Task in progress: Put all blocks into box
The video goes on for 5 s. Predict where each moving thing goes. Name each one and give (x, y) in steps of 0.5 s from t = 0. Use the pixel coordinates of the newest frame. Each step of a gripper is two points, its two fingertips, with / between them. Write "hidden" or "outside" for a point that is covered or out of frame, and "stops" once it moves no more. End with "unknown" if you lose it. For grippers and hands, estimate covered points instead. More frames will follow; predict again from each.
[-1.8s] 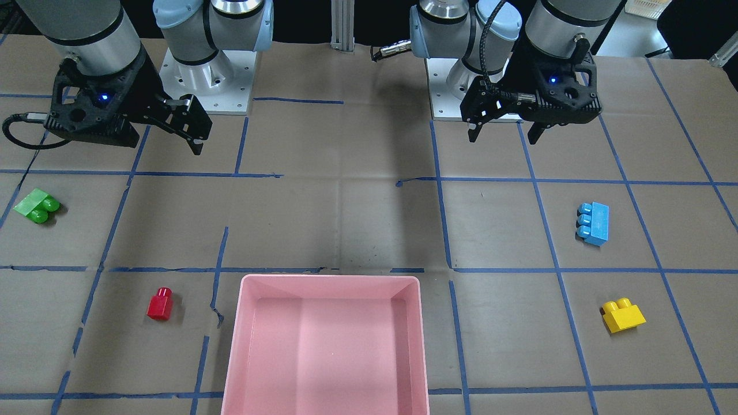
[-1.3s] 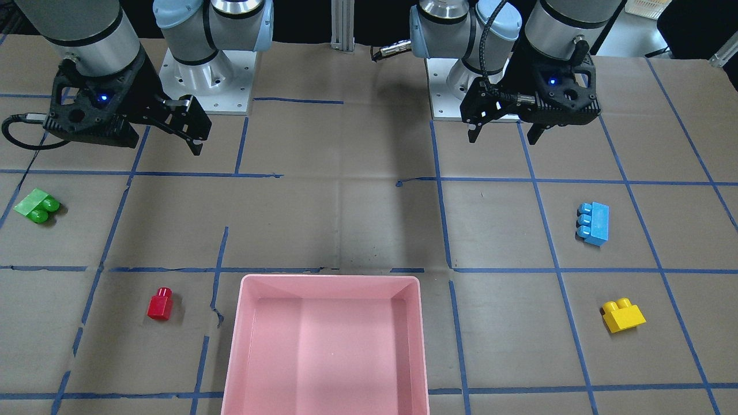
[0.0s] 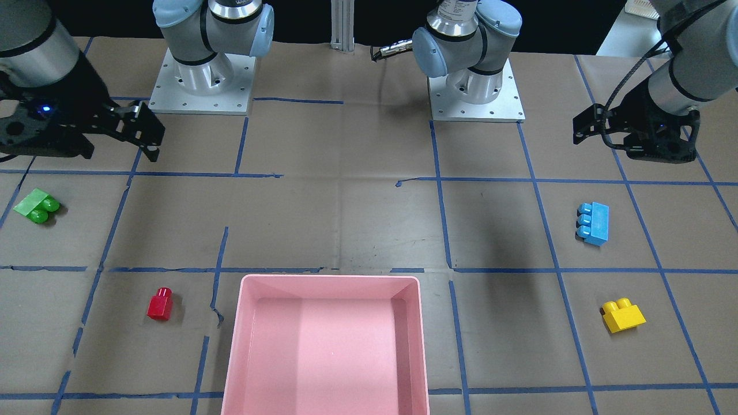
blue block: (593, 224) (593, 224) (593, 224) (593, 224) (593, 224) (592, 230) (589, 249) (586, 267) (489, 306) (392, 344) (361, 356)
robot's left gripper: (618, 146)/(572, 142) (642, 174)/(599, 162) (629, 203)/(590, 192) (615, 227)/(578, 217) (607, 233)/(575, 224) (600, 232)/(577, 225) (615, 238)/(590, 229) (595, 273)/(565, 257) (468, 316)/(438, 296) (385, 354)/(359, 333) (381, 356)/(347, 329)
robot's right gripper: (159, 157)/(100, 153) (69, 160)/(7, 162) outside outside outside outside (21, 193)/(5, 169) (34, 206)/(11, 188) (49, 210)/(24, 194) (52, 213)/(27, 196) (57, 214)/(35, 198)

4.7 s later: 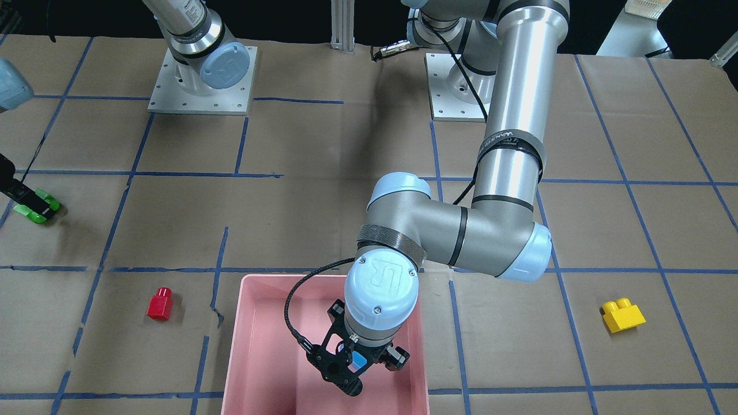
green block: (38, 206) (27, 209) (17, 211) (6, 213) (63, 250) (137, 289) (220, 328) (303, 367) stops
yellow block: (623, 315) (623, 315) (623, 315) (623, 315) (623, 315) (622, 315) (621, 315) (620, 315) (587, 318) (554, 322) (504, 326)
robot's left gripper: (377, 356)/(351, 335) (397, 353)/(355, 322) (505, 328)/(455, 304) (589, 305)/(548, 272) (641, 329)/(605, 291) (641, 336)/(610, 298) (632, 332)/(604, 296) (626, 328)/(598, 295) (624, 322)/(603, 300) (600, 320)/(575, 297) (516, 332)/(486, 313)
robot's right gripper: (54, 213)/(29, 196) (56, 214)/(38, 200) (46, 214)/(30, 201) (20, 224)/outside (71, 247)/(40, 238) (223, 296)/(187, 292) (306, 345)/(273, 345) (324, 346)/(280, 348) (276, 333)/(222, 333) (177, 339)/(122, 335) (164, 310)/(116, 303)

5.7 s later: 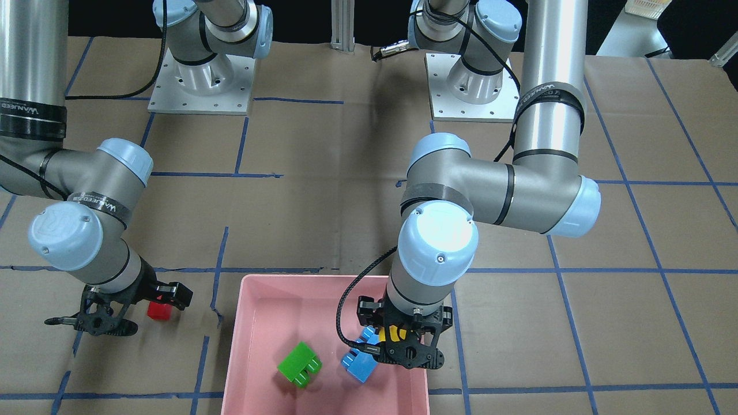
yellow block: (393, 334) (386, 314) (382, 301) stops
red block: (160, 304) (161, 306) (154, 310) (131, 319) (164, 331) (270, 348) (294, 364) (288, 362) (278, 371) (266, 386) (254, 401)
robot's left gripper: (400, 329)/(367, 327) (397, 317)/(356, 317) (441, 272)/(389, 271) (496, 187)/(438, 187) (503, 159)/(446, 157) (512, 152)/(455, 150) (515, 147)/(457, 145) stops
robot's right gripper: (187, 299)/(147, 294) (184, 295)/(160, 292) (176, 299)/(160, 297) (148, 310)/(131, 307) (202, 313)/(182, 310) (299, 329)/(280, 327) (324, 346)/(291, 345) (329, 344)/(277, 341) (327, 334)/(276, 331) (300, 305)/(250, 300) (223, 254)/(167, 246)

